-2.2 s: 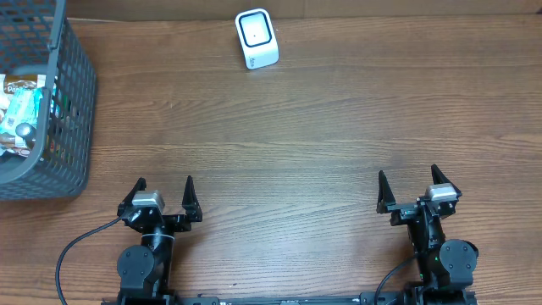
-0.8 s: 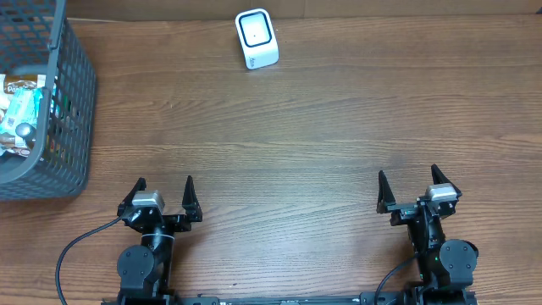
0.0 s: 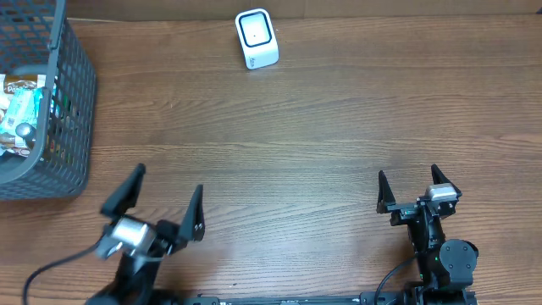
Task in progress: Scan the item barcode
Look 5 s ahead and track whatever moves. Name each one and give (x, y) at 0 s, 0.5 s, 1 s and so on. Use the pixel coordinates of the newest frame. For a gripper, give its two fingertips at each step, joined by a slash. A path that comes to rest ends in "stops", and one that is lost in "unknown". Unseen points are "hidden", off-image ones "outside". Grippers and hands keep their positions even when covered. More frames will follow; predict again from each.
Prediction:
robot's left gripper: (144, 164)/(197, 183) (71, 194)/(159, 222) (93, 97)/(170, 125) (78, 91)/(139, 98) (44, 65)/(103, 56) outside/(65, 63) outside/(10, 79) outside outside outside outside/(22, 114)

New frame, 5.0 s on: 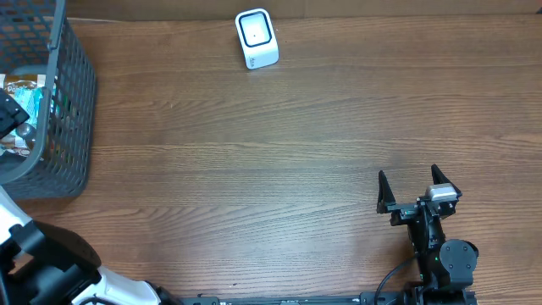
robot's left gripper: outside/(22, 114) (1, 151)/(38, 121) (15, 153)/(48, 125) (25, 143)/(56, 119) (31, 140)/(52, 124) (32, 143)/(45, 131) (28, 152)/(49, 130) (34, 153)/(51, 136) (36, 146)/(45, 137) (25, 157)/(55, 126) (25, 157)/(55, 127)

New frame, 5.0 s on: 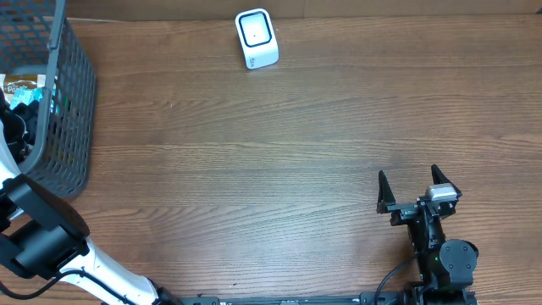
yellow bottle with silver cap: hidden hidden hidden (7, 93) (37, 61) (132, 77) (227, 111) (288, 146) (318, 164) (319, 164) hidden
robot's left gripper: (25, 157)/(55, 127) (34, 151)/(50, 136) (31, 147)/(43, 135) outside outside/(5, 38) (114, 72)/(132, 64) (220, 103)/(237, 101) (288, 141)/(304, 143) (319, 159)/(334, 163) (312, 152)/(327, 154) (314, 153)/(329, 155)

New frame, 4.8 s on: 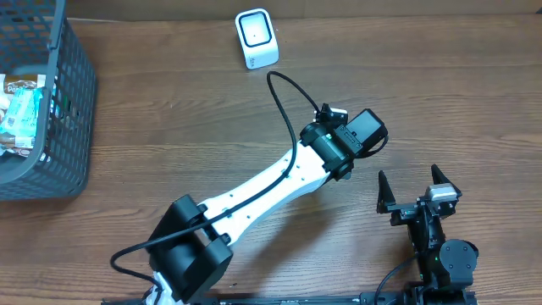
robot's left gripper: (312, 155)/(327, 157) (313, 152)/(329, 153) (309, 150)/(325, 151) (306, 154)/(331, 155) (299, 144)/(339, 146) (249, 64)/(299, 61) (50, 31)/(107, 6) outside/(5, 38) outside/(37, 65) (12, 98)/(50, 69) (17, 83)/(50, 55)

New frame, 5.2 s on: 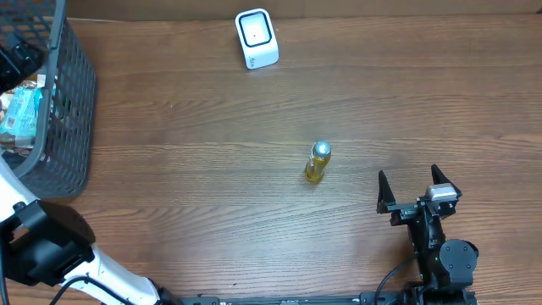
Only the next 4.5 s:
green-lidded container: (58, 105) (58, 105) (58, 105) (58, 105) (58, 105) (58, 105) hidden hidden hidden (31, 30)
robot's left gripper: (5, 82)/(38, 53) outside/(6, 62) outside/(27, 71) (18, 112)/(48, 86) (39, 115)/(72, 95) (43, 112)/(73, 95) (49, 119)/(76, 104) (51, 117)/(72, 106) (17, 102)/(41, 88) outside/(7, 32)

